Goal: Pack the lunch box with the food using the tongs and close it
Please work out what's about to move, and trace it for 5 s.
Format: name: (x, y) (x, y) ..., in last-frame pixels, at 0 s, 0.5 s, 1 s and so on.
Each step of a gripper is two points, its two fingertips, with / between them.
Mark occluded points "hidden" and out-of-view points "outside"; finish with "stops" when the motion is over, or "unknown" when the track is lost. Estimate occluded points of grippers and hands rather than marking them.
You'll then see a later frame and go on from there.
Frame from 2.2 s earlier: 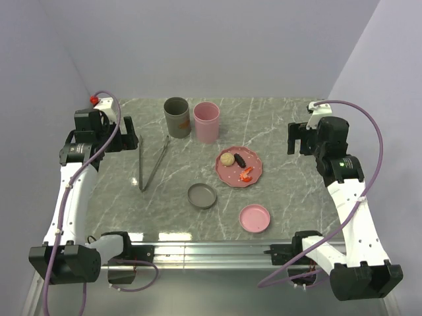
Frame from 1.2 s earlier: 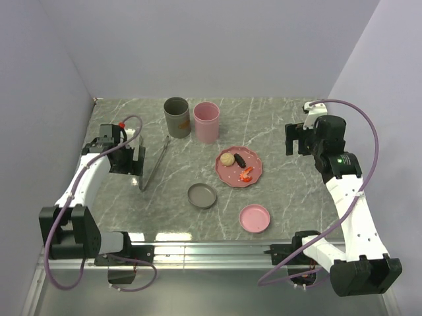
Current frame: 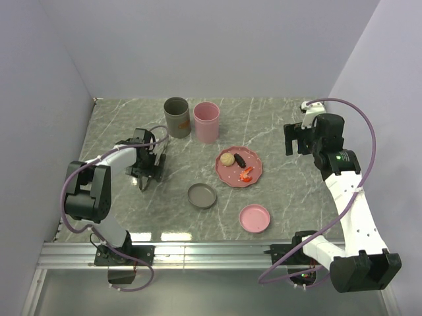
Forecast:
metal tongs: (150, 163) (152, 162) (153, 162) (154, 162) (151, 166) (152, 159) (161, 154) (168, 159) (171, 165) (172, 170) (172, 173)
robot's left gripper: (138, 177)/(159, 180) (141, 168)/(161, 171) (143, 161)/(162, 164) (144, 161)/(161, 163) (144, 166)/(158, 170) (145, 158)/(158, 162) (160, 153)/(169, 158) (171, 160)/(177, 164) (175, 165)/(180, 170) (176, 170)/(180, 175) (177, 173)/(180, 178)
robot's right gripper: (286, 143)/(311, 138) (287, 142)/(311, 137) (285, 143)/(309, 137) (283, 144)/(307, 138) (281, 144)/(305, 138) (276, 145)/(298, 138) (256, 141)/(275, 127) (209, 169)/(215, 142) (194, 181)/(194, 154) (191, 180)/(190, 156) (189, 175)/(188, 161)

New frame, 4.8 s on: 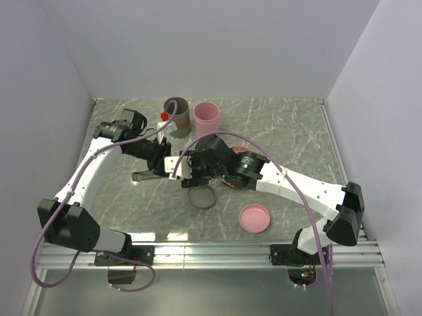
metal tongs: (172, 172) (172, 175) (171, 176) (171, 174) (172, 170) (173, 165) (186, 161) (197, 159) (201, 162) (204, 160) (206, 158)
robot's left gripper: (177, 172)/(180, 177) (177, 173)/(180, 179) (177, 175)/(181, 181) (177, 175)/(181, 181) (178, 175)/(181, 179) (175, 167)/(180, 173) (182, 159)/(189, 169) (195, 153)/(201, 165) (199, 160)/(203, 172) (202, 155)/(206, 167) (203, 153)/(207, 166)
robot's right gripper: (189, 176)/(188, 159) (189, 175)/(188, 163) (189, 177)/(188, 167) (188, 176)/(188, 167) (191, 179)/(191, 156) (228, 149)/(240, 125) (259, 154)/(277, 138) (267, 146)/(286, 136) stops

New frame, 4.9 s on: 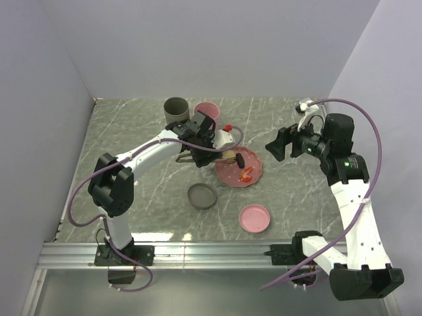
metal tongs: (206, 157) (206, 160) (206, 159) (208, 159) (210, 162) (210, 162) (205, 156) (189, 133) (180, 121) (184, 125) (185, 122)
beige steamed bun: (229, 156) (230, 155) (230, 155) (231, 156) (233, 157) (233, 156) (232, 146) (217, 114) (205, 100) hidden hidden
robot's left gripper: (203, 153)/(207, 165) (202, 156)/(207, 168) (202, 154)/(206, 166) (204, 155)/(208, 167) (206, 157)/(209, 168) (206, 161)/(208, 170) (203, 155)/(206, 162) (185, 129)/(190, 135) (177, 122)/(183, 127) (179, 126)/(187, 133) (179, 119)/(189, 127)

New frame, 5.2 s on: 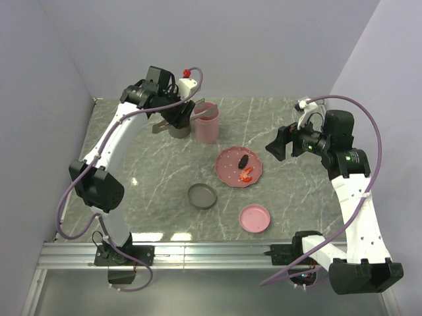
metal tongs: (185, 118) (209, 157) (224, 168) (224, 166) (226, 165) (227, 166) (223, 166) (215, 160) (201, 144) (161, 109) (156, 110)
dark sea cucumber: (243, 161) (243, 161) (243, 161) (243, 161) (243, 161) (243, 162) (238, 164) (233, 157) (223, 139) (180, 95) (174, 97)
robot's left gripper: (180, 117)/(189, 125) (205, 155)/(212, 166) (217, 168)/(226, 178) (217, 165)/(226, 174) (220, 165)/(228, 173) (222, 167)/(228, 173) (219, 168)/(223, 172) (214, 164)/(218, 168) (200, 145)/(204, 149) (156, 106)/(162, 108) (155, 113)/(160, 114)

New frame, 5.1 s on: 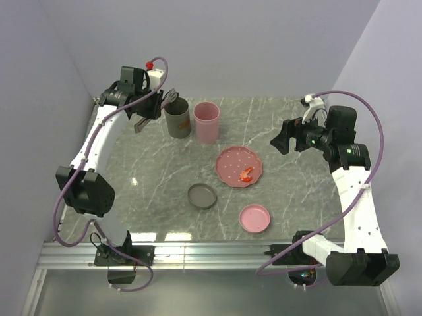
metal tongs: (156, 111) (158, 112) (170, 121) (193, 142) (213, 166) (225, 170) (229, 170) (231, 171) (231, 172) (229, 171) (224, 161)
orange shrimp: (246, 174) (246, 174) (246, 174) (246, 174) (246, 174) (246, 174) (246, 175) (247, 175) (247, 174) (246, 170) (244, 155)
robot's left gripper: (155, 113)/(160, 115) (155, 114)/(163, 117) (155, 110)/(166, 115) (188, 136)/(197, 148) (209, 165)/(216, 178) (221, 167)/(228, 177) (224, 169)/(230, 178) (225, 171)/(231, 180) (226, 175)/(230, 181) (226, 173)/(228, 178) (222, 162)/(224, 166)
robot's right gripper: (272, 141)/(291, 134) (272, 141)/(291, 134) (272, 141)/(291, 134) (274, 138)/(293, 133) (281, 131)/(300, 128) stops

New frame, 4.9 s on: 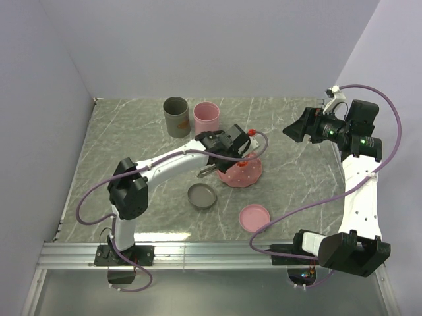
metal tongs: (226, 164) (215, 148) (183, 122) (160, 114) (157, 113) (157, 109) (131, 110) (127, 132) (132, 142) (133, 147) (134, 149)
orange shrimp: (245, 159) (237, 138) (202, 110) (178, 102) (176, 111) hidden hidden hidden hidden hidden hidden
robot's left gripper: (223, 164)/(225, 167) (214, 146)/(217, 150) (175, 114)/(179, 116) (159, 115)/(162, 117) (155, 116)/(162, 118) (154, 109)/(162, 112) (123, 111)/(136, 113) (121, 136)/(132, 136) (125, 145)/(137, 146) (125, 151)/(140, 152) (123, 151)/(142, 153)
robot's right gripper: (284, 130)/(301, 129) (284, 130)/(301, 129) (284, 130)/(301, 129) (284, 130)/(300, 130) (284, 130)/(300, 130) (284, 130)/(300, 130) (283, 133)/(300, 133) (284, 137)/(300, 136) (282, 143)/(299, 140) (273, 153)/(289, 146) (261, 164)/(277, 152)

